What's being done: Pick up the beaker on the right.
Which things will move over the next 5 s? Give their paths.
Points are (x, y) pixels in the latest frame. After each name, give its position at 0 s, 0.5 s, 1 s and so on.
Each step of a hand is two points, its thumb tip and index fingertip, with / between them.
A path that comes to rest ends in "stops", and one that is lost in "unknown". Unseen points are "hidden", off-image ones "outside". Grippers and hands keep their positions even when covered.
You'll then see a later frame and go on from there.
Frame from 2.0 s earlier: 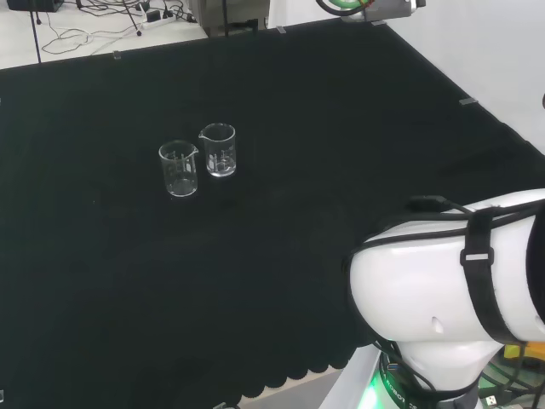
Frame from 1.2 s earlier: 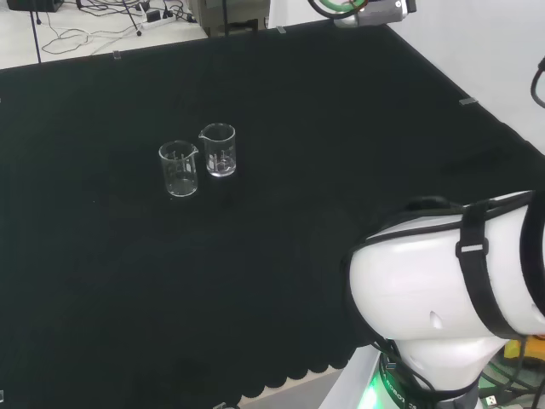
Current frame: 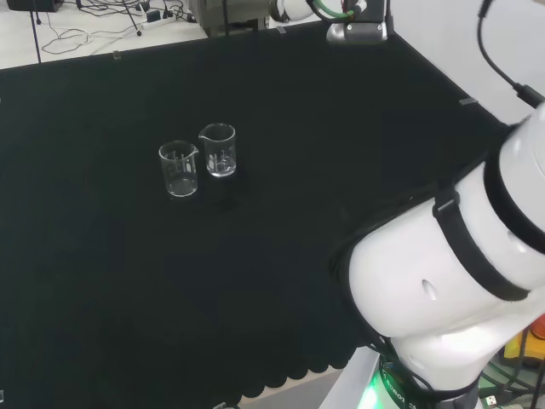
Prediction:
white and black robot hand: (274, 12)/(285, 0) (270, 28)/(281, 6) (266, 43)/(277, 11) (252, 88)/(258, 58) (247, 103)/(250, 72) (249, 119)/(250, 88) (249, 129)/(247, 97) (245, 135)/(242, 104) (238, 141)/(232, 107) (231, 148)/(223, 112) (227, 151)/(220, 115)

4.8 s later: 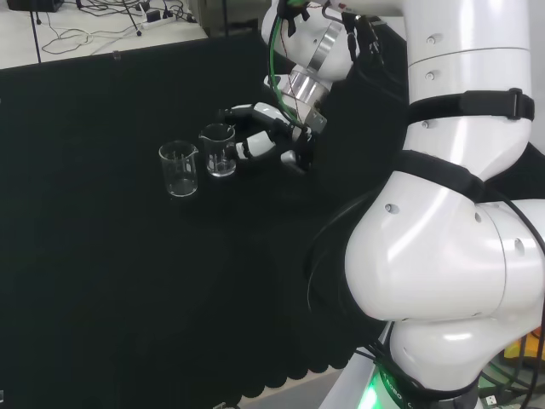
white and black robot hand: (228, 151)/(221, 115) (224, 152)/(218, 115) (221, 153)/(216, 116) (219, 154)/(215, 117) (219, 155)/(215, 118) (215, 158)/(211, 119) (213, 157)/(211, 119) (213, 158)/(211, 120) (212, 157)/(212, 124) stops

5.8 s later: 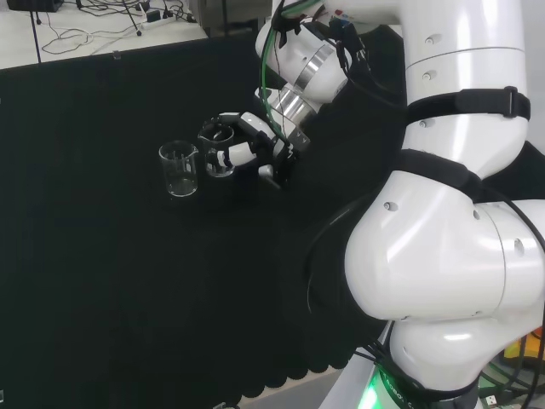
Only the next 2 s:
clear glass beaker: (218, 151) (219, 152) (221, 149) (227, 140) (238, 129)
white and black robot hand: (209, 158)/(207, 127) (209, 158)/(209, 129) (209, 156)/(213, 128) (215, 148)/(219, 118) (227, 137)/(229, 105)

